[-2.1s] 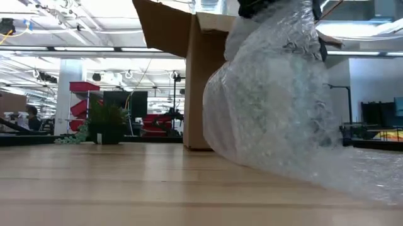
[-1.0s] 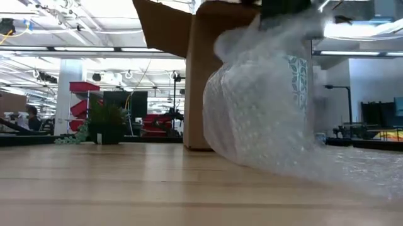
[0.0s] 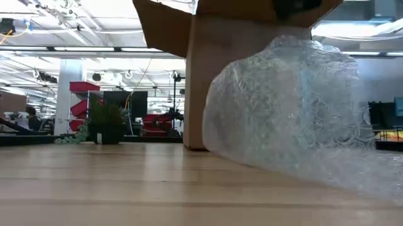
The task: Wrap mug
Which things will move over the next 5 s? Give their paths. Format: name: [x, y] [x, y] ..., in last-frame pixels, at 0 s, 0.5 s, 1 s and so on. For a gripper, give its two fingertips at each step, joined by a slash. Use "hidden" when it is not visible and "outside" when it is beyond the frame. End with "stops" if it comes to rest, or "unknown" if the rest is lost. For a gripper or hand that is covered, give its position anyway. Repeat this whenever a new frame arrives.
green patterned mug: [278, 107] [272, 108] [275, 107] [280, 106] [304, 103] [319, 103] [322, 103] [321, 103] [332, 94] [346, 82] [359, 70]
bubble wrap sheet: [296, 117] [296, 121] [298, 120] [302, 118] [318, 110] [321, 106] [321, 105] [320, 105] [325, 103] [332, 101] [339, 98]
right gripper: [280, 19]/[291, 14] [274, 85]/[286, 83] [272, 61]/[283, 60] [277, 61]/[287, 60] [306, 70]/[319, 68] [329, 43]/[344, 40] outside [312, 60]/[327, 56] [323, 58]/[339, 55] [338, 56]/[354, 53] [353, 54]/[369, 51]

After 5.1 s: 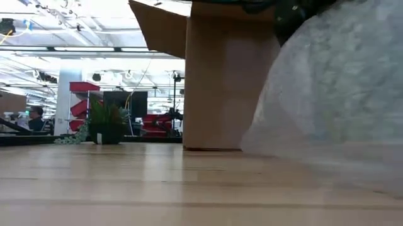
green patterned mug: [362, 68] [334, 77] [305, 85] [277, 94] [284, 98] [288, 100] [289, 101] stops
bubble wrap sheet: [340, 97] [322, 105] [304, 112] [286, 119] [298, 119] [301, 120] [300, 122] [300, 122] [301, 122] [300, 122] [303, 120]
left gripper: outside outside outside [83, 41]/[85, 2] [78, 40]/[80, 1] [77, 39]/[77, 0] [77, 36]/[77, 0] [76, 41]/[80, 7] [87, 47]/[95, 18] [149, 24]/[143, 5] [187, 34]/[194, 16]
right gripper: [356, 53]/[372, 50] [330, 56]/[345, 53] [303, 60]/[319, 56] [277, 63]/[293, 60] [313, 43]/[331, 37] outside outside outside outside outside outside

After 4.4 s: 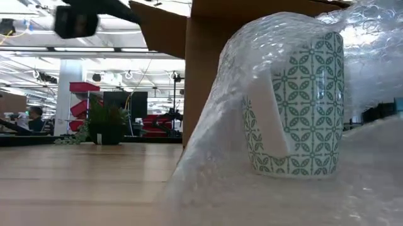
green patterned mug: [292, 102] [290, 102] [288, 102] [286, 102] [285, 103] [283, 102] [280, 104] stops
bubble wrap sheet: [299, 122] [302, 120] [305, 118] [309, 116] [312, 113] [312, 107] [307, 108] [303, 110] [299, 111] [295, 112] [293, 113]
left gripper: [141, 23]/[132, 3] [179, 32]/[184, 14] [217, 41]/[235, 24] [255, 50]/[286, 35] [271, 22]/[296, 9] [264, 38]/[283, 28] [267, 39]/[285, 30] [270, 41]/[286, 31] outside outside outside
right gripper: outside outside outside [331, 31]/[353, 25] [349, 47]/[375, 44] [356, 44]/[378, 45] [340, 47]/[364, 47] [324, 50]/[349, 49] [341, 37]/[361, 34] [365, 20]/[380, 15] [375, 85]/[397, 88]

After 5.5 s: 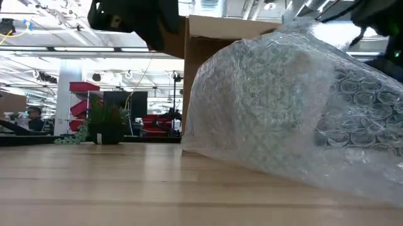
green patterned mug: [278, 106] [278, 106] [278, 106] [278, 106] [259, 110] [195, 121] [195, 121] [194, 122] [196, 123] [196, 115] [166, 81]
bubble wrap sheet: [294, 114] [294, 114] [295, 114] [296, 114] [305, 110] [258, 129] [258, 130] [258, 131] [260, 132] [259, 122] [233, 88]
left gripper: [161, 50]/[176, 33] [166, 46]/[180, 28] [189, 49]/[204, 30] [212, 51]/[227, 31] [234, 30]/[257, 14] [179, 38]/[200, 30] [115, 41]/[128, 11] outside [88, 75]/[119, 33] [179, 78]/[210, 67] [174, 54]/[195, 43]
right gripper: [378, 110]/[400, 113] [381, 116]/[401, 119] [383, 111]/[401, 115] [384, 107]/[401, 110] outside [364, 27]/[384, 22] [363, 26]/[383, 22] [364, 23]/[383, 17] [364, 22]/[383, 15] [365, 19]/[383, 13] [367, 14]/[385, 8]

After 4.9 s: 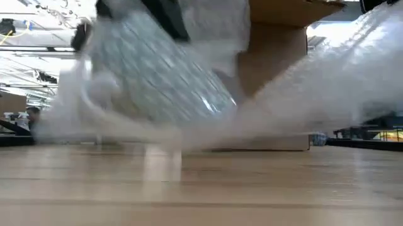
green patterned mug: [156, 78] [205, 91] [255, 103] [265, 101] [222, 98] [218, 103] [232, 104] [245, 105] [250, 105] [255, 104] [259, 104]
bubble wrap sheet: [227, 85] [257, 100] [287, 116] [292, 116] [278, 115] [283, 122] [283, 119] [283, 117] [283, 116] [282, 112] [281, 112]
left gripper: [165, 53]/[186, 41] [210, 58]/[230, 47] [255, 62]/[275, 53] [267, 50]/[293, 35] [226, 58]/[240, 53] [224, 63]/[236, 60] outside outside [263, 39]/[280, 34] [266, 55]/[278, 50] [268, 49]/[280, 44]
right gripper: [368, 14]/[385, 8] [364, 13]/[382, 8] [360, 13]/[379, 9] [358, 15]/[377, 12] [350, 29]/[368, 27] [339, 47]/[357, 42] [353, 39]/[372, 36] [366, 30]/[386, 31] [371, 36]/[392, 36] [375, 42]/[396, 39] [375, 40]/[396, 37]

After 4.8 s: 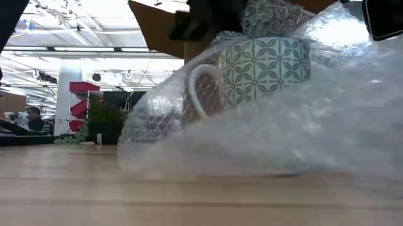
green patterned mug: [259, 104] [258, 104] [257, 104] [257, 104] [265, 105] [275, 106] [271, 103] [270, 102] [278, 103] [285, 104] [288, 104]
bubble wrap sheet: [280, 110] [282, 115] [283, 119] [282, 117] [291, 122] [297, 126] [296, 124] [297, 123] [300, 125] stops
left gripper: [268, 47]/[280, 43] [268, 51]/[280, 47] [268, 55]/[280, 51] outside [271, 51]/[282, 50] [269, 64]/[280, 61] [262, 76]/[274, 73] [263, 81]/[275, 78] [271, 86]/[282, 83] [278, 91]/[290, 88] [269, 28]/[280, 28]

